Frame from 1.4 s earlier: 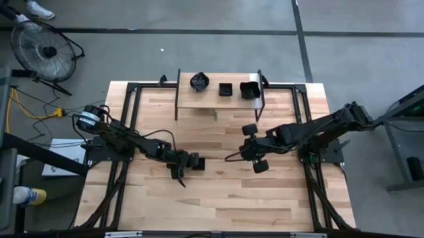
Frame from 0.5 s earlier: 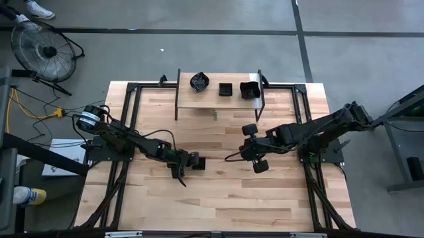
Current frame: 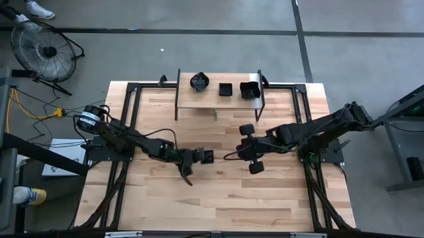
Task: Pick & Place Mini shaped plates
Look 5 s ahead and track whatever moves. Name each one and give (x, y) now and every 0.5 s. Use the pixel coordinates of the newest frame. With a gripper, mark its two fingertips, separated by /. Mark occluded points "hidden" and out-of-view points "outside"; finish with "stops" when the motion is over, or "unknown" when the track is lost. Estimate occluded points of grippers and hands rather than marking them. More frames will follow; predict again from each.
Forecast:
small black square plate: (207, 157) (211, 154) (214, 151) (217, 149) (217, 149) (217, 148) (217, 148) (217, 149) (217, 150) (220, 146) (227, 124)
robot's left gripper: (203, 158)/(203, 158) (212, 151)/(212, 151) (213, 150)/(212, 150) (215, 150)/(215, 150) (214, 150)/(213, 150) (213, 150)/(212, 150) (213, 150)/(212, 150) (213, 150)/(212, 151) (214, 150)/(212, 151) (210, 144)/(206, 146) (197, 142)/(193, 147)
robot's right gripper: (238, 153)/(237, 150) (232, 162)/(230, 157) (224, 164)/(220, 156) (220, 157)/(218, 151) (220, 158)/(218, 153) (220, 155)/(218, 152) (220, 155)/(219, 153) (219, 155)/(219, 155) (219, 156)/(219, 156) (223, 152)/(223, 152) (229, 132)/(229, 132)

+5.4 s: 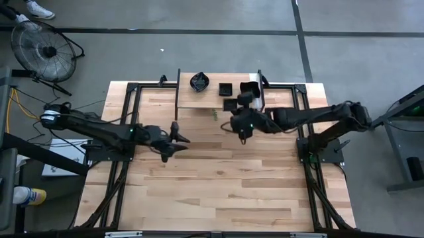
small black square plate: (230, 105) (227, 90) stops
robot's left gripper: (190, 142)/(188, 148) (179, 138)/(179, 144) (172, 135)/(173, 141) (167, 132)/(168, 139) stops
robot's right gripper: (231, 111)/(231, 111) (228, 97)/(228, 97) (228, 95)/(228, 95) (228, 94)/(228, 94) (228, 93)/(228, 93) (226, 93)/(226, 93) (227, 91)/(227, 91) (227, 92)/(227, 92) (226, 96)/(226, 90) (239, 119)/(239, 117) (255, 135)/(255, 134)

